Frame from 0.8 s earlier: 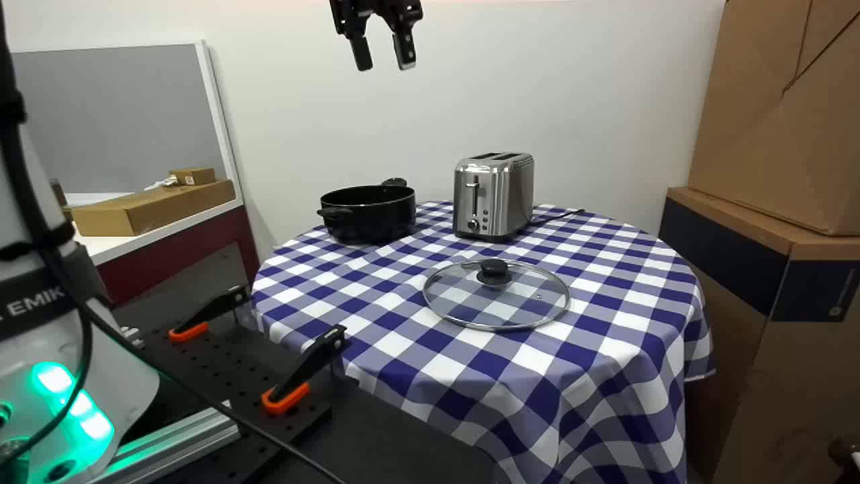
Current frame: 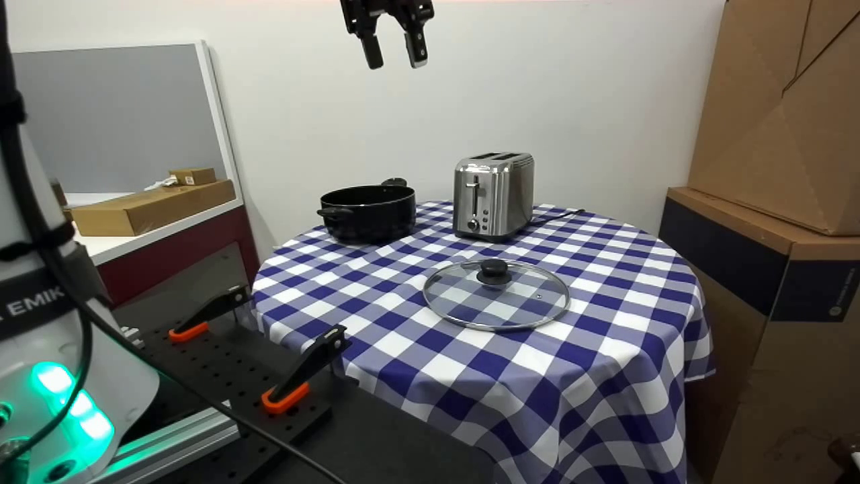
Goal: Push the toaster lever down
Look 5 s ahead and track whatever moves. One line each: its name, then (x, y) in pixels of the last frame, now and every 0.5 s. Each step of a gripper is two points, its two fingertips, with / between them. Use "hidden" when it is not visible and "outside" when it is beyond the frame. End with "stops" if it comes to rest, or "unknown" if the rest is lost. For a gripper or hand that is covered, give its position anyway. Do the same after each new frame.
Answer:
toaster lever: (472, 186) (472, 186) (472, 186) (472, 186) (472, 186) (472, 186) (471, 194) (471, 206) stops
gripper: (422, 67)/(382, 70) (462, 83)/(440, 83) (484, 107)/(484, 107) (486, 151)/(486, 151) (475, 158)/(475, 158) (480, 178)/(479, 178) (479, 192)/(478, 192) (475, 205)/(475, 205) (476, 210)/(476, 210) (465, 211)/(465, 211) (435, 197)/(435, 196)

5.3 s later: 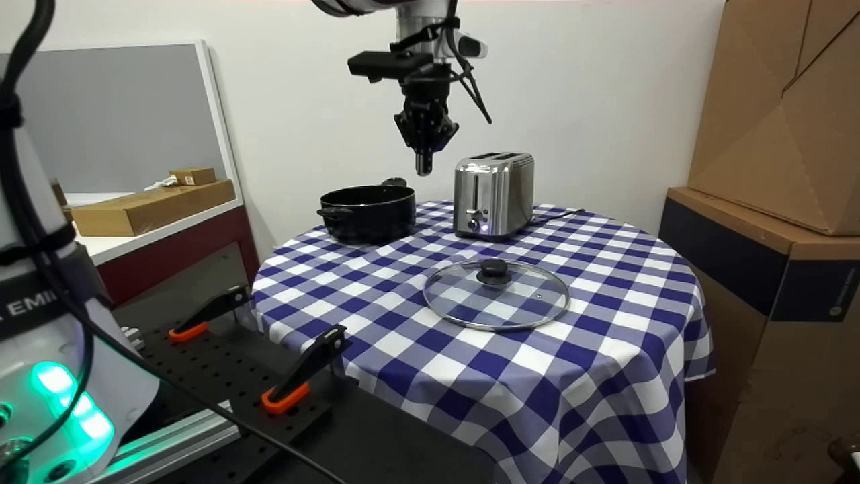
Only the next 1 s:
gripper: (426, 177)/(425, 177) (429, 122)/(427, 122) (430, 107)/(413, 108)

